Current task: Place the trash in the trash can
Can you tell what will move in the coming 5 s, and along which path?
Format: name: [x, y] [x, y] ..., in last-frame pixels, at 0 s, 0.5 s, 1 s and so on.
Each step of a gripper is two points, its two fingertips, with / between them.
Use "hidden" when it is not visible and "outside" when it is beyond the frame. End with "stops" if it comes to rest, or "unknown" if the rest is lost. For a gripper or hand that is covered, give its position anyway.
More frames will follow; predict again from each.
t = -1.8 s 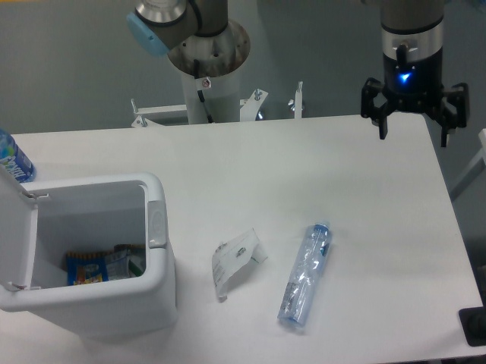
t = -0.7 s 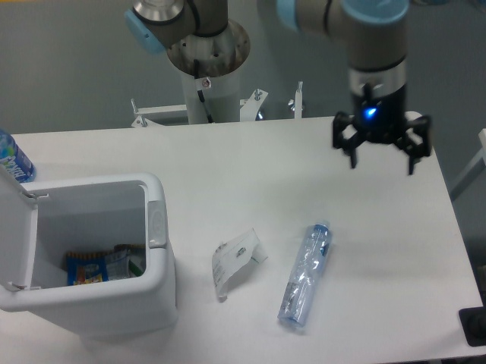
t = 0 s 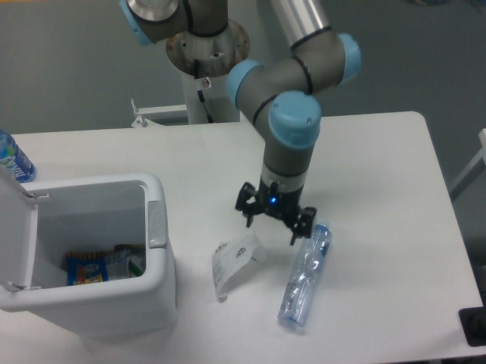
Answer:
white plastic wrapper: [236, 262] [246, 268] [255, 275] [274, 286] [262, 278] [215, 253] [173, 255] [131, 258] stops
gripper: [291, 239]/[251, 223] [266, 255]/[229, 239] [247, 253]/[247, 253] [276, 260]/[276, 260] [318, 269]/[318, 269] [220, 210]/[220, 210] [118, 193]/[96, 186] [153, 190]/[85, 168] [330, 216]/[267, 213] [375, 255]/[320, 254] [354, 290]/[309, 275]

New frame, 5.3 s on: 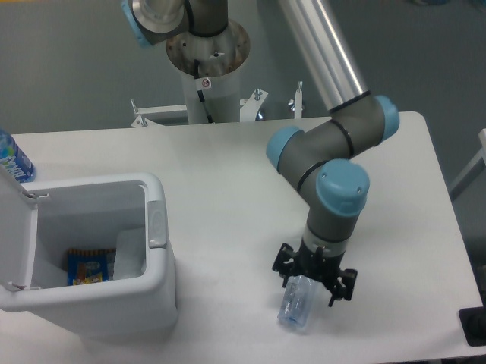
clear plastic bottle: [305, 276] [305, 276] [305, 276] [306, 276] [318, 273] [335, 270] [342, 269] [329, 271] [178, 241] [80, 236] [93, 271]
gripper: [330, 301]/[288, 283] [315, 315]/[274, 300] [311, 316]/[278, 304] [311, 316]/[281, 305] [322, 315]/[293, 305] [346, 305]/[312, 297] [359, 295]/[327, 288] [359, 286]/[315, 282] [215, 237]/[159, 227] [40, 229]/outside [105, 235]/[30, 209]

